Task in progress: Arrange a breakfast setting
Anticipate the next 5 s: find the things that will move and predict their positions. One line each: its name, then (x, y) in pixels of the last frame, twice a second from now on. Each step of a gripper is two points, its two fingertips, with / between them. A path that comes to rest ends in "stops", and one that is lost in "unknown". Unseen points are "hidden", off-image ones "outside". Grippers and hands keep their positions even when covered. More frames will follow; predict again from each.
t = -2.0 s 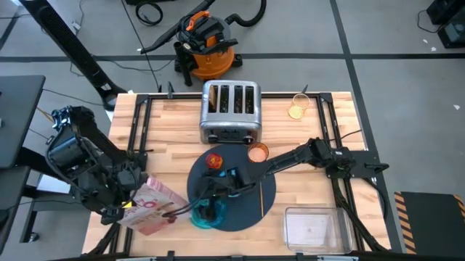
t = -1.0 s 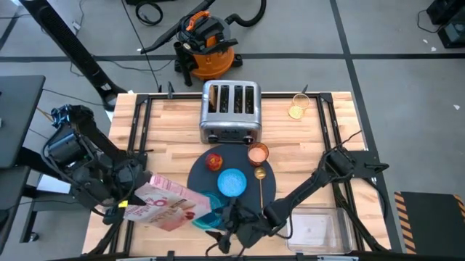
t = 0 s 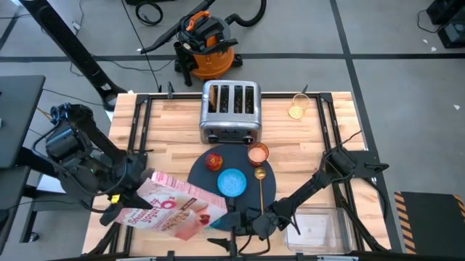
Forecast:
pink cereal box: (169, 206) (171, 204) (173, 203) (176, 197) (185, 185) (188, 183) (190, 184) (196, 181) (221, 177) (256, 171) (276, 166)
robot's left gripper: (152, 208)/(152, 208) (151, 205)/(151, 205) (151, 203)/(151, 203) (155, 199)/(155, 199) (164, 190)/(164, 190) (167, 188)/(167, 188) (167, 188)/(167, 188) (161, 178)/(159, 185) (149, 157)/(143, 166) (172, 146)/(172, 155) (187, 122)/(192, 129)
robot's right gripper: (205, 238)/(207, 215) (208, 233)/(208, 210) (217, 222)/(217, 199) (223, 213)/(221, 192) (218, 202)/(214, 182) (216, 191)/(213, 176) (215, 186)/(213, 176) (217, 184)/(216, 174) (243, 181)/(240, 173) (287, 168)/(280, 162) (303, 163)/(295, 158)

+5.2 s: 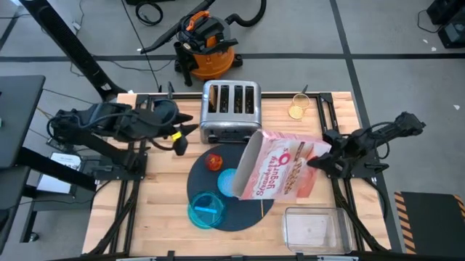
pink cereal box: (282, 165) (298, 172) (293, 172) (276, 173) (269, 172) (266, 170) (266, 169) (264, 167) (262, 168) stops
robot's left gripper: (194, 118)/(198, 125) (208, 130)/(213, 136) (214, 138)/(221, 144) (212, 136)/(218, 143) (203, 135)/(209, 143) (201, 136)/(207, 143) (201, 136)/(207, 143) (201, 136)/(207, 144) (201, 140)/(207, 147) stops
robot's right gripper: (305, 162)/(298, 157) (322, 163)/(314, 158) (312, 164)/(307, 158) (295, 167)/(293, 160) (289, 167)/(288, 161) (286, 166)/(287, 162) (285, 164)/(286, 160) (284, 163)/(285, 158) (280, 163)/(282, 157) (280, 167)/(280, 161) (280, 169)/(280, 161)

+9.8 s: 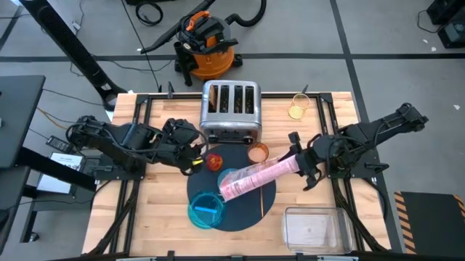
pink cereal box: (259, 176) (261, 178) (260, 171) (260, 166) (259, 168) (257, 170) (255, 173) (255, 178) stops

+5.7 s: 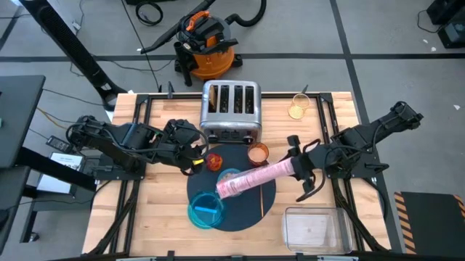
pink cereal box: (255, 178) (260, 170) (267, 172) (274, 173) (281, 165) (310, 138) (342, 107) (326, 98) (294, 112) (278, 132) (274, 141)
robot's left gripper: (200, 138)/(206, 145) (203, 139)/(209, 146) (208, 129)/(213, 136) (209, 110)/(212, 118) (205, 95)/(207, 103) (204, 85)/(207, 93) (221, 100)/(226, 112) (255, 104)/(261, 124) (231, 106)/(235, 128) (224, 131)/(221, 151) (218, 134)/(215, 154)
robot's right gripper: (279, 174)/(276, 165) (283, 172)/(281, 162) (287, 174)/(286, 164) (292, 177)/(290, 168) (301, 168)/(299, 159) (317, 150)/(313, 141) (357, 127)/(350, 118) (341, 122)/(338, 112) (317, 132)/(316, 121) (300, 144)/(298, 134) (300, 152)/(297, 142)

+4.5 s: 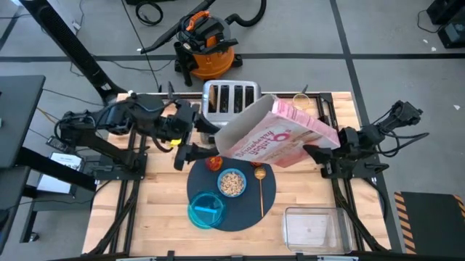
pink cereal box: (278, 132) (274, 141) (270, 149) (267, 151) (267, 144) (239, 141) (209, 140) (179, 146) (178, 159) (177, 163) (179, 134)
robot's left gripper: (224, 131)/(221, 151) (218, 134)/(215, 154) (225, 133)/(223, 152) (239, 149)/(239, 153) (240, 147)/(240, 147) (225, 142)/(225, 142) (182, 143)/(182, 143) (163, 147)/(163, 147) (171, 160)/(171, 160) (166, 167)/(166, 167) (173, 138)/(173, 138)
robot's right gripper: (300, 144)/(298, 134) (300, 152)/(297, 142) (295, 156)/(292, 145) (290, 157)/(288, 146) (289, 155)/(287, 141) (288, 155)/(286, 134) (288, 153)/(287, 133) (287, 159)/(286, 138) (344, 185)/(323, 166) (390, 202)/(359, 196) (388, 203)/(358, 197)

